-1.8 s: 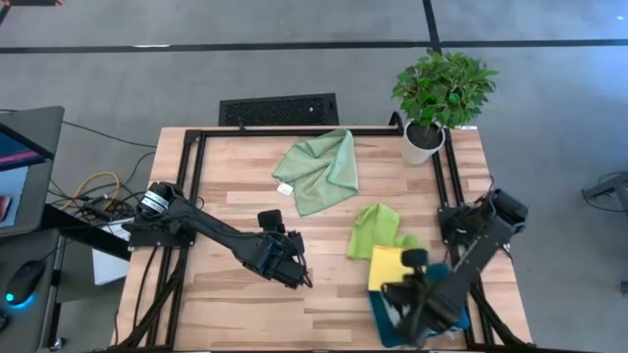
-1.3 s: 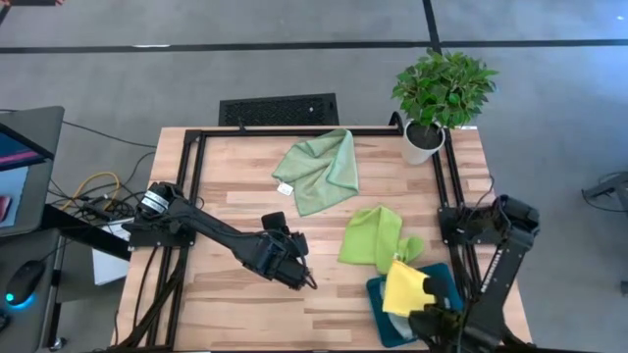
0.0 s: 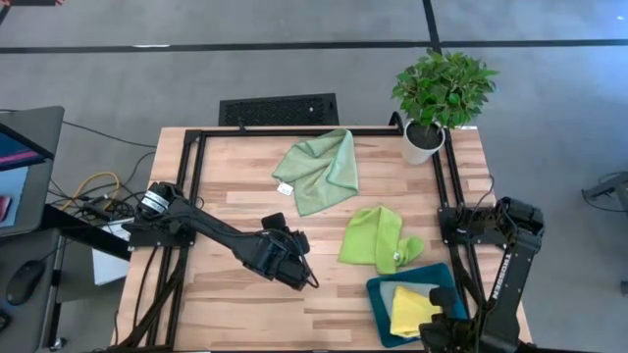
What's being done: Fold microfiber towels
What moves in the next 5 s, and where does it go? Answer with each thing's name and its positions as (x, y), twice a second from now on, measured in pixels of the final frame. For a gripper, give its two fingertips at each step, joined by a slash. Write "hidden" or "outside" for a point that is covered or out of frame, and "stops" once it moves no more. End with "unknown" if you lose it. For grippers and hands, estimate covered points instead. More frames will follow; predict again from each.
pale green towel: (320, 172) (320, 172) (320, 172) (320, 172) (320, 172) (320, 172) (320, 172) (320, 172) (319, 172) (319, 172) (309, 180)
robot's left gripper: (293, 235)/(296, 246) (293, 235)/(296, 246) (292, 238)/(295, 249) (296, 228)/(298, 239) (304, 218)/(306, 229) (302, 213)/(303, 223) (301, 206)/(303, 216) (302, 203)/(303, 213) (299, 206)/(300, 213) (297, 216)/(297, 216) (281, 224)/(281, 224)
robot's right gripper: (432, 329)/(431, 325) (428, 332)/(428, 331) (427, 336)/(424, 324) (420, 333)/(417, 319) (410, 318)/(409, 305) (394, 289)/(395, 277) (381, 263)/(384, 251) (374, 245)/(378, 234) (375, 248)/(379, 236) (374, 246)/(378, 234) (365, 220)/(370, 209)

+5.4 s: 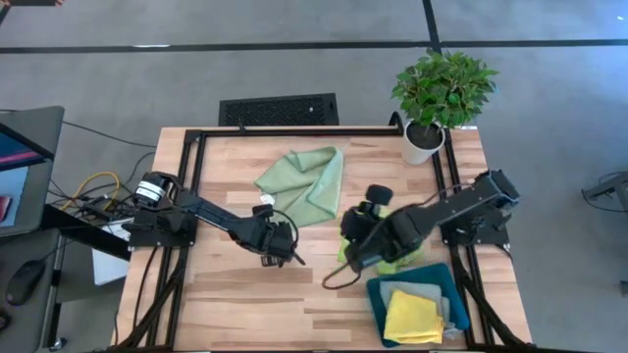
pale green towel: (302, 186) (296, 192) (294, 195) (293, 195) (293, 195) (293, 195) (293, 195) (293, 195) (292, 195) (299, 192) (303, 187)
robot's left gripper: (274, 232)/(274, 232) (266, 240)/(266, 240) (265, 241)/(265, 241) (265, 241)/(265, 241) (265, 242)/(265, 242) (266, 242)/(266, 242) (266, 242)/(266, 242) (266, 242)/(266, 242) (267, 241)/(267, 241) (269, 223)/(269, 223) (277, 199)/(277, 199)
robot's right gripper: (351, 217)/(354, 206) (324, 224)/(323, 213) (309, 223)/(308, 212) (311, 221)/(310, 211) (300, 221)/(300, 212) (299, 216)/(299, 207) (302, 213)/(303, 204) (302, 211)/(302, 210) (314, 208)/(314, 208) (342, 196)/(342, 196) (352, 181)/(352, 181)

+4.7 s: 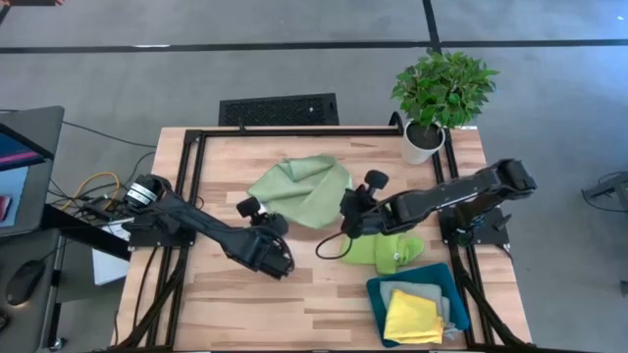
pale green towel: (301, 190) (305, 185) (307, 175) (299, 150) (314, 155) (317, 190) (316, 194) (314, 199) (313, 203) (317, 196) (319, 192)
robot's left gripper: (274, 213)/(274, 213) (274, 191)/(274, 191) (265, 156)/(265, 156) (259, 119)/(259, 119) (273, 140)/(273, 140) (277, 196)/(277, 196) (274, 230)/(274, 230) (273, 240)/(273, 240) (271, 217)/(271, 217) (268, 190)/(268, 190) (267, 176)/(267, 176)
robot's right gripper: (347, 190)/(347, 190) (355, 179)/(355, 179) (362, 154)/(362, 154) (362, 124)/(362, 124) (369, 141)/(369, 141) (373, 189)/(373, 189) (371, 222)/(371, 222) (367, 226)/(367, 225) (366, 194)/(366, 194) (363, 168)/(363, 168) (363, 159)/(363, 158)

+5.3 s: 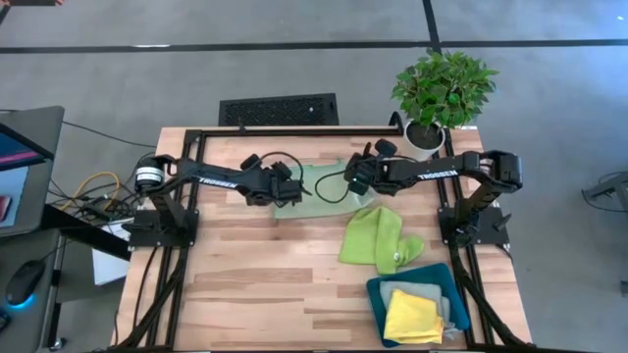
pale green towel: (320, 190) (320, 189) (320, 189) (320, 189) (320, 189) (320, 189) (320, 189) (320, 189) (321, 189) (332, 187) (340, 185)
robot's left gripper: (269, 174)/(269, 174) (266, 168)/(270, 172) (270, 181)/(275, 188) (277, 208)/(279, 217) (271, 215)/(273, 224) (276, 219)/(276, 227) (281, 211)/(281, 220) (280, 209)/(280, 218) (282, 209)/(282, 210) (309, 200)/(309, 200) (327, 196)/(327, 196)
robot's right gripper: (365, 157)/(365, 157) (363, 158)/(367, 154) (360, 159)/(367, 150) (354, 183)/(358, 172) (352, 198)/(354, 187) (352, 198)/(355, 187) (352, 198)/(355, 187) (353, 198)/(355, 187) (355, 198)/(358, 187) (360, 195)/(363, 183) (362, 192)/(365, 180)

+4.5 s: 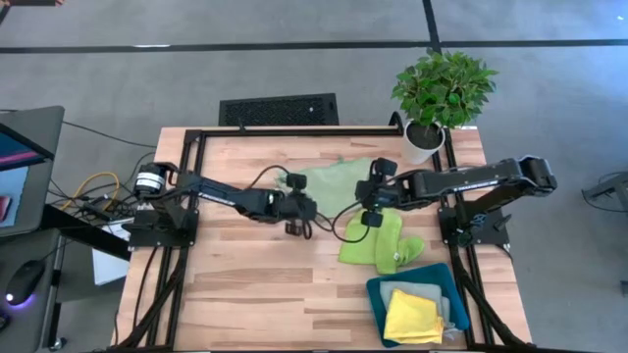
pale green towel: (332, 187) (340, 185) (346, 183) (349, 184) (351, 187) stops
robot's left gripper: (309, 200)/(309, 200) (327, 196)/(327, 196) (337, 187)/(337, 187) (350, 189)/(350, 189) (367, 190)/(367, 190) (367, 181)/(367, 181) (368, 178)/(368, 178) (370, 175)/(369, 177) (369, 169)/(369, 179) (357, 161)/(357, 171) (324, 164)/(324, 174)
robot's right gripper: (360, 195)/(363, 183) (362, 192)/(365, 180) (362, 192)/(365, 180) (361, 192)/(365, 180) (369, 192)/(372, 181) (376, 194)/(379, 183) (377, 201)/(379, 189) (377, 201)/(379, 189) (377, 201)/(379, 189) (374, 197)/(377, 186) (373, 182)/(380, 175)

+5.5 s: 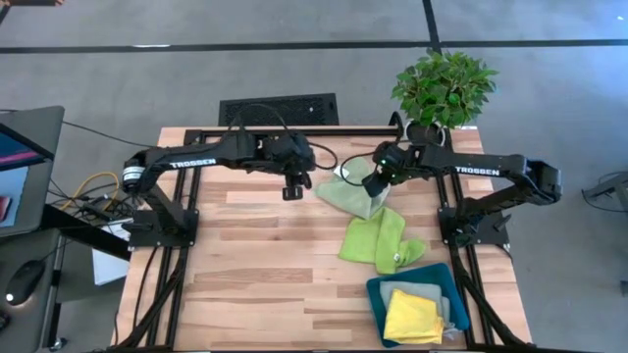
pale green towel: (354, 187) (354, 187) (354, 187) (356, 186) (359, 184) (367, 181) (370, 180) stops
robot's left gripper: (308, 163)/(308, 174) (300, 167)/(301, 178) (299, 167)/(300, 178) (299, 167)/(299, 179) stops
robot's right gripper: (372, 180)/(380, 175) (369, 183)/(377, 179) (369, 180)/(377, 176) (369, 183)/(374, 179) (372, 173)/(372, 173) (391, 168)/(392, 168) (393, 176)/(394, 176) (387, 179)/(392, 173) (377, 178)/(384, 168) (368, 188)/(373, 178) (370, 185)/(374, 175)

